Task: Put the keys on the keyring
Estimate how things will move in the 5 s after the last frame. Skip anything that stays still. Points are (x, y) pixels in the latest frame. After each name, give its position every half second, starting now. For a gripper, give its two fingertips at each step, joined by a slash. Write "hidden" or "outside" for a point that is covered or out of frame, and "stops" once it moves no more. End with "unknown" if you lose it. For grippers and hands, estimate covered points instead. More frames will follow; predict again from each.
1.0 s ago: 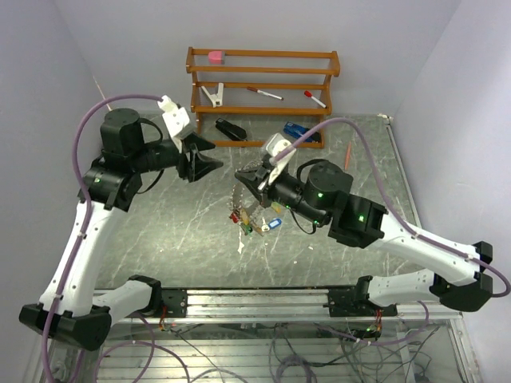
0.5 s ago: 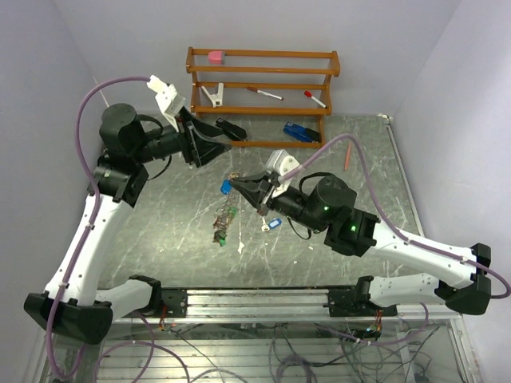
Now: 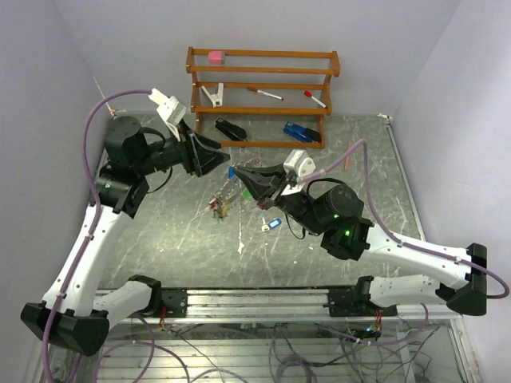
large metal keyring with colorful tagged keys: (236, 187) (236, 183) (237, 179) (242, 177) (249, 183) (250, 175) (240, 172) (249, 182) (246, 192) (249, 202) (248, 207)
robot's left gripper: (220, 145)/(230, 155) (222, 134)/(232, 144) (224, 143)/(232, 152) (235, 154)/(240, 166) (236, 154)/(241, 169) (229, 148)/(237, 166) (230, 144)/(236, 168) (228, 135)/(234, 162) (222, 134)/(231, 157) (186, 136)/(206, 149) (173, 141)/(196, 151)
robot's right gripper: (234, 167)/(235, 166) (232, 163)/(232, 162) (235, 159)/(236, 159) (239, 152)/(239, 152) (242, 147)/(242, 147) (245, 143)/(245, 143) (244, 144)/(244, 144) (243, 156)/(243, 156) (248, 159)/(248, 158) (247, 184)/(247, 184) (231, 197)/(240, 193)

